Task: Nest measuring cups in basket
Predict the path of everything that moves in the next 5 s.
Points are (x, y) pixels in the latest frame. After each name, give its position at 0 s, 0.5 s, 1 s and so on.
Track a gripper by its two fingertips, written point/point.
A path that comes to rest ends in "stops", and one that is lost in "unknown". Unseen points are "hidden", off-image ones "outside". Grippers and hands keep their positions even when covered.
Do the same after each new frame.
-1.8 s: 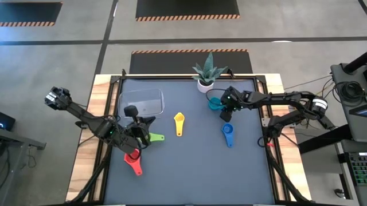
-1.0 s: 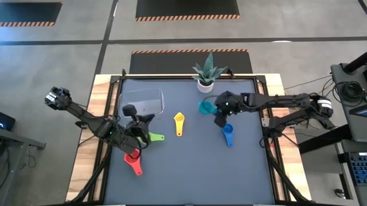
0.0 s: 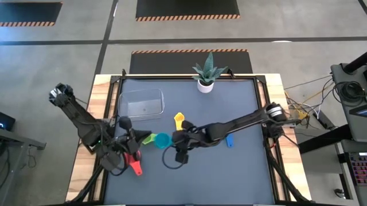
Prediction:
teal measuring cup: (168, 141) (154, 146) (143, 152) (140, 154) (139, 155) stops
robot's left gripper: (152, 131)/(152, 131) (148, 134)/(148, 134) (147, 136)/(147, 136) (147, 136)/(147, 136) (147, 136)/(147, 136) (147, 136)/(147, 136) (147, 144)/(147, 144) (137, 157)/(137, 157) (124, 176)/(124, 176) (130, 173)/(130, 173) (134, 173)/(134, 173)
robot's right gripper: (172, 146)/(173, 140) (155, 153)/(156, 147) (145, 157)/(146, 151) (143, 158)/(143, 152) (142, 158)/(143, 151) (144, 158)/(144, 150) (153, 144)/(153, 144) (166, 149)/(166, 149) (157, 151)/(157, 151) (149, 148)/(149, 148) (149, 150)/(149, 150)

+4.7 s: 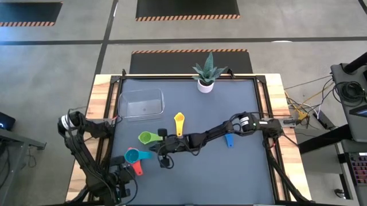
red measuring cup: (134, 160) (134, 160) (134, 160) (135, 159) (135, 159) (135, 158) (135, 158) (135, 158) (135, 158) (138, 158) (144, 156)
robot's left gripper: (132, 174)/(132, 174) (135, 172)/(135, 172) (137, 171)/(137, 171) (137, 171)/(137, 171) (139, 170)/(139, 170) stops
robot's right gripper: (149, 149)/(149, 149) (149, 153)/(149, 153) (149, 164)/(149, 164) (147, 161)/(147, 161) (147, 161)/(147, 161) (146, 154)/(146, 154) (147, 163)/(147, 163) (147, 156)/(147, 156) (147, 162)/(147, 162) (147, 160)/(147, 160) (147, 168)/(147, 168)

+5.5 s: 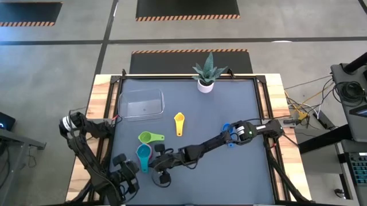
robot's left gripper: (138, 169)/(138, 169) (141, 169)/(141, 169) (139, 171)/(139, 171) (148, 173)/(148, 173) (143, 165)/(143, 165) (147, 158)/(147, 158) (147, 142)/(147, 142) stops
robot's right gripper: (148, 166)/(148, 166) (147, 167)/(147, 167) (155, 164)/(155, 164) (175, 152)/(175, 152) (196, 142)/(196, 142) (216, 135)/(216, 135) (226, 135)/(231, 132) (226, 139)/(234, 134) (225, 136)/(233, 131) (199, 130)/(203, 121) (171, 132)/(172, 123)

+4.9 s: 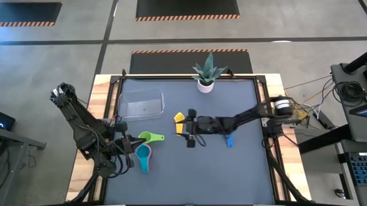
green measuring cup: (150, 137) (150, 137) (150, 137) (150, 137) (150, 137) (149, 137) (149, 136) (149, 135) (149, 138) (150, 146) (149, 151)
robot's right gripper: (175, 133)/(175, 124) (158, 138)/(158, 129) (153, 141)/(153, 133) (155, 141)/(155, 133) (154, 143)/(154, 135) (154, 142)/(155, 136) (154, 141)/(154, 137) (155, 138)/(155, 134) (155, 145)/(156, 141) (153, 154)/(155, 150) (153, 159)/(154, 155)

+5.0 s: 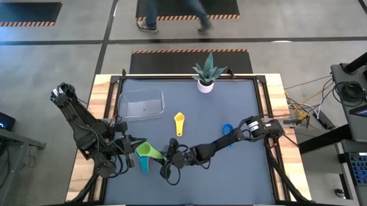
robot's left gripper: (147, 139)/(147, 139) (147, 139)/(147, 139) (147, 139)/(147, 139) (140, 163)/(140, 163) (134, 174)/(134, 174) (139, 170)/(139, 170) stops
robot's right gripper: (153, 159)/(154, 155) (154, 161)/(155, 157) (153, 162)/(155, 155) (160, 160)/(161, 154) (161, 156)/(161, 156) (160, 153)/(160, 153) (159, 154)/(159, 154) (156, 157)/(156, 157) (155, 161)/(155, 161) (159, 161)/(159, 161) (155, 161)/(155, 161)

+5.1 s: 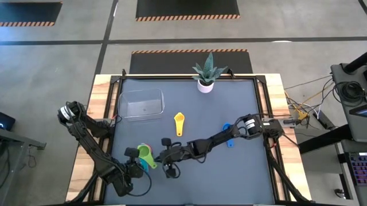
robot's left gripper: (140, 168)/(140, 168) (140, 168)/(140, 168) (140, 167)/(140, 167) (141, 167)/(141, 167) (138, 166)/(138, 166) (140, 162)/(140, 162) (142, 150)/(142, 150) (143, 149)/(143, 149) stops
robot's right gripper: (153, 161)/(153, 161) (155, 160)/(155, 160) (153, 161)/(153, 161) (148, 166)/(148, 166) (149, 166)/(149, 166) (159, 157)/(159, 157) (179, 146)/(179, 146) (193, 139)/(193, 139) (205, 130)/(205, 130) (224, 128)/(224, 128) (225, 134)/(231, 132)

